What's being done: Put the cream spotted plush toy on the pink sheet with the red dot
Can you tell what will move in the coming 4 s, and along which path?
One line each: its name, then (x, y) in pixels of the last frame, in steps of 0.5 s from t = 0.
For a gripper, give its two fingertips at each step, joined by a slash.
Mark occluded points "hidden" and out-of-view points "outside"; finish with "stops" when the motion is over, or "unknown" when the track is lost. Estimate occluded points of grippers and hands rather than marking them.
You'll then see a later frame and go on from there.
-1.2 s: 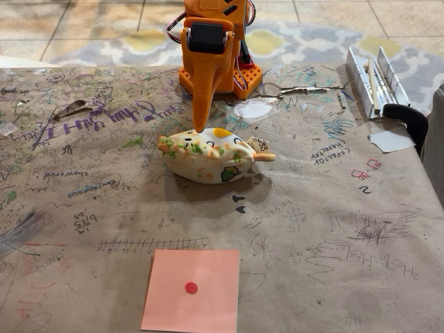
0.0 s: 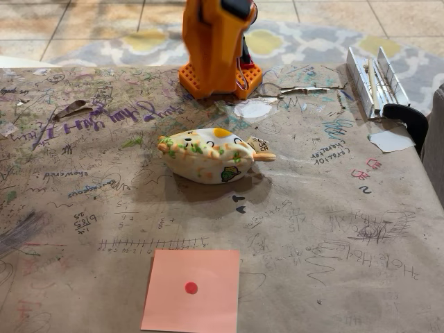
cream spotted plush toy: (209, 156) (208, 157) (208, 159) (183, 161) hidden hidden hidden (220, 245) (220, 245)
orange robot gripper: outside outside (171, 144)/(225, 144) (163, 143)/(191, 145) outside outside outside outside outside

